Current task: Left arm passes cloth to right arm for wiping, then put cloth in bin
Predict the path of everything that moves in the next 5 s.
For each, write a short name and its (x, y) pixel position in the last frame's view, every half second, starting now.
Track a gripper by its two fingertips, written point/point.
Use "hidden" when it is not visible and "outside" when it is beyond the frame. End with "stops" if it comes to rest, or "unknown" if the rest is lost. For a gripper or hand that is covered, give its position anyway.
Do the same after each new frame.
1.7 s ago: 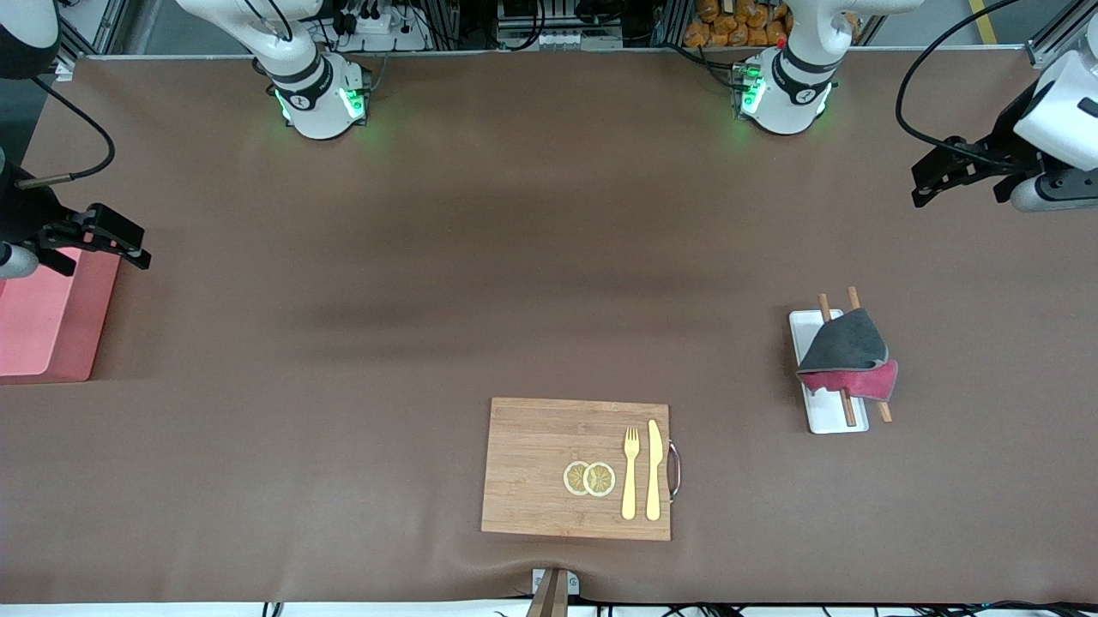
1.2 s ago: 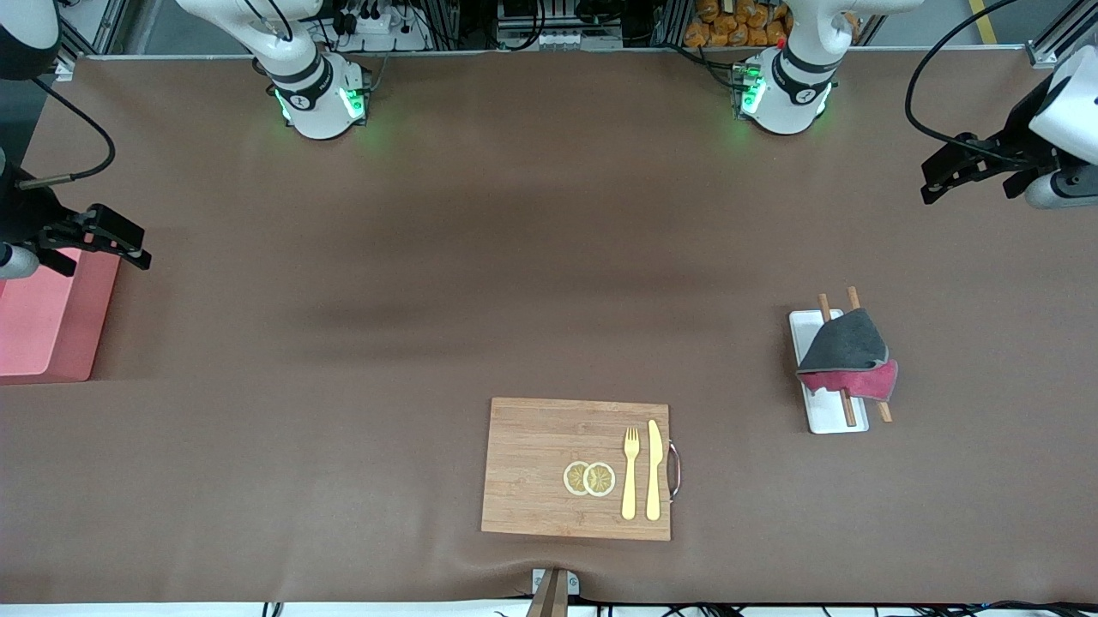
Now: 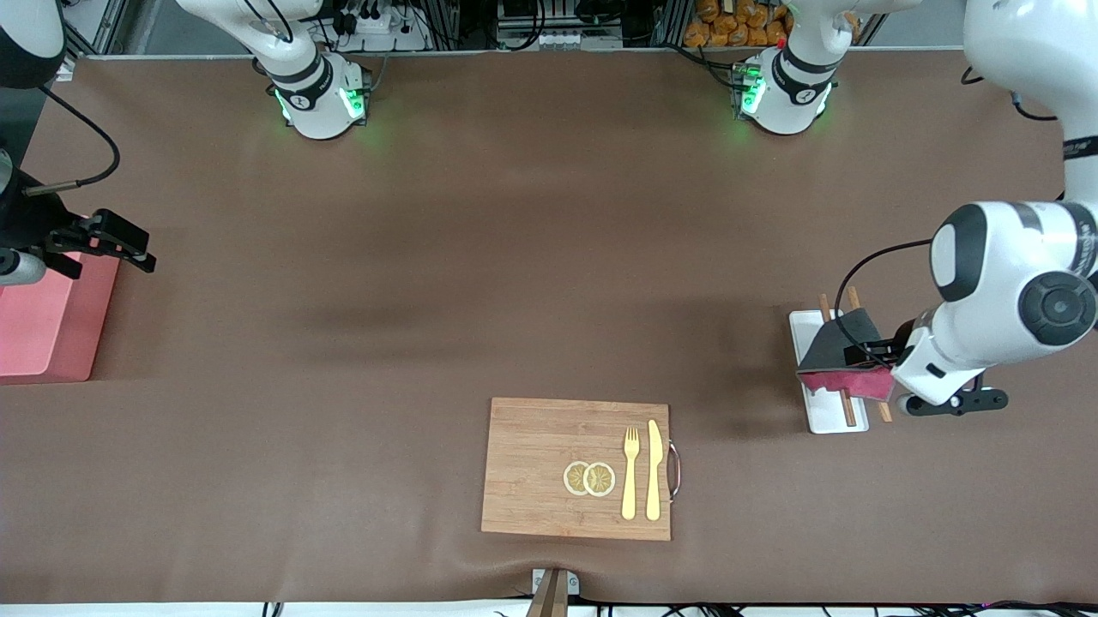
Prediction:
grey and pink cloth: (848, 355) (848, 355) (848, 355) (848, 355) (797, 343) (746, 330) (694, 318) (609, 319) (533, 321) (525, 323) (521, 324)
robot's left gripper: (855, 360)/(910, 354) (846, 366)/(897, 361) (856, 366)/(901, 362) (872, 366)/(879, 365) (875, 361)/(878, 361) (820, 340)/(823, 340) (706, 309)/(709, 308) (599, 299)/(601, 297) (526, 307)/(527, 305) (515, 302)/(517, 300) (511, 298)/(512, 296)
robot's right gripper: (83, 273)/(151, 267) (104, 276)/(168, 275) (137, 270)/(193, 274) (167, 257)/(215, 268) (203, 242)/(242, 262) (287, 229)/(317, 265) (387, 229)/(414, 275) (450, 242)/(473, 293) (495, 251)/(515, 301) (503, 287)/(514, 323) (486, 285)/(499, 340)

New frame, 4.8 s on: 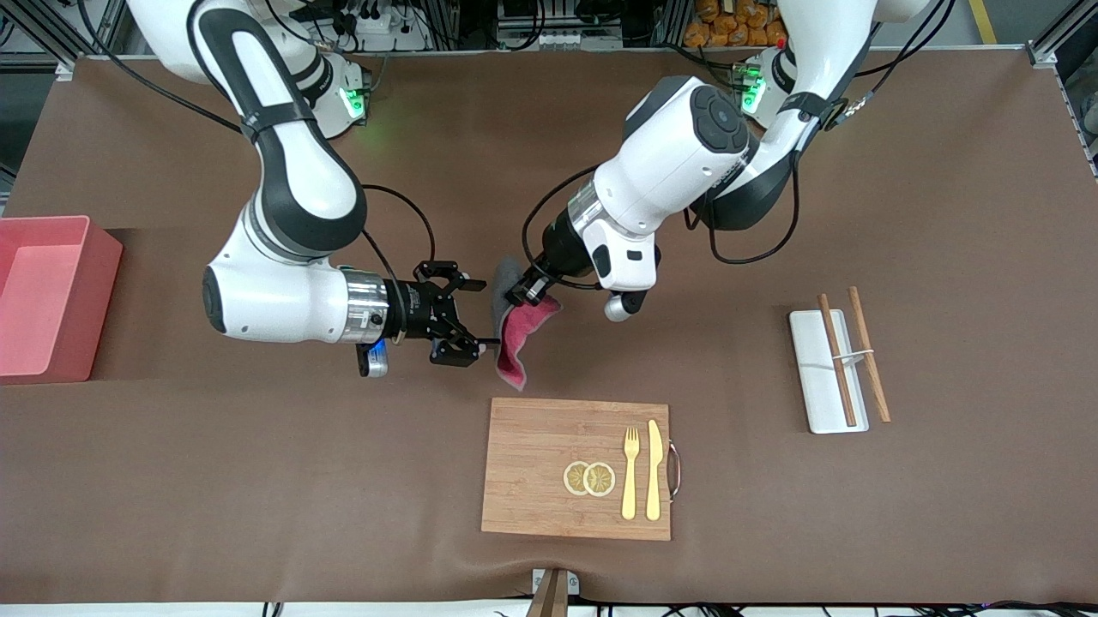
grey and pink cloth: (522, 324) (521, 324) (520, 324) (500, 332) (441, 354) (355, 378) (234, 378) (162, 379) (295, 374) (422, 347) (393, 336)
robot's left gripper: (511, 298)/(513, 296) (510, 298)/(512, 296) (511, 298)/(512, 296) (512, 308)/(522, 292) (610, 317)/(640, 274) (700, 307)/(746, 272) (777, 286)/(835, 259) (875, 262)/(945, 249) (914, 241)/(989, 236) stops
robot's right gripper: (485, 288)/(498, 340) (491, 281)/(504, 335) (523, 291)/(528, 309) (490, 314)/(492, 319) (445, 345)/(449, 347) (345, 377)/(348, 378) (211, 377)/(215, 377) (132, 385)/(137, 383) (262, 380)/(267, 379) (430, 344)/(434, 345) (423, 335)/(428, 336)

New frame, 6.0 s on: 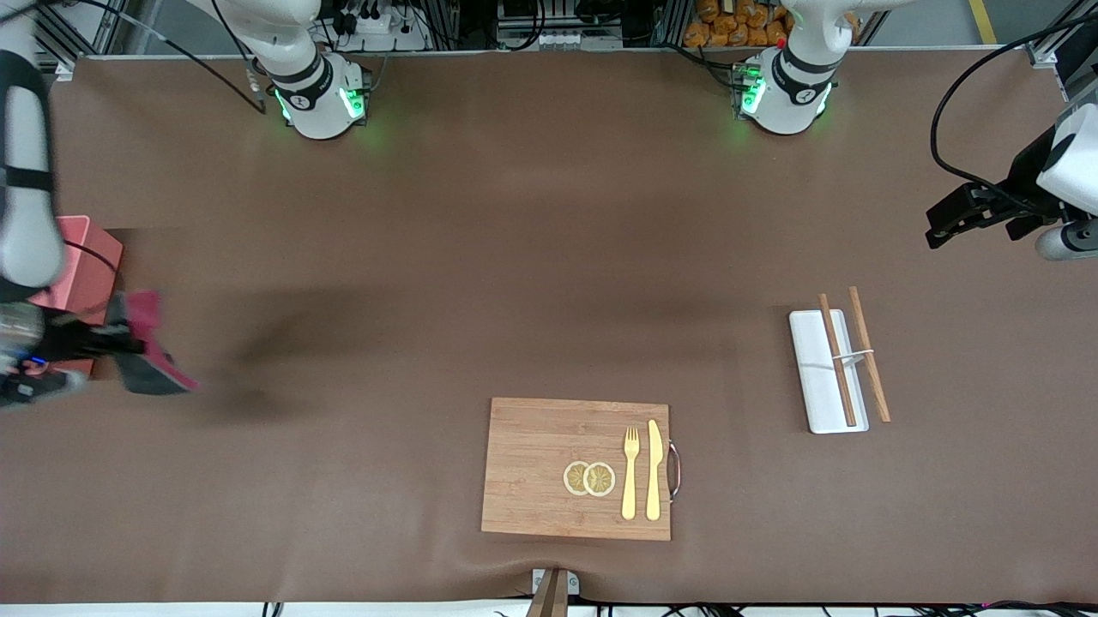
grey and pink cloth: (148, 346) (19, 309) (12, 315) (30, 315) (38, 314) (38, 314) hidden hidden hidden (38, 314) (38, 314)
robot's right gripper: (142, 350)/(146, 349) outside/(3, 305) outside outside outside/(20, 308) (18, 348)/(70, 328) (133, 369)/(183, 360) (184, 328)/(236, 336) (162, 267)/(217, 275) (106, 263)/(166, 270) (104, 262)/(167, 268)

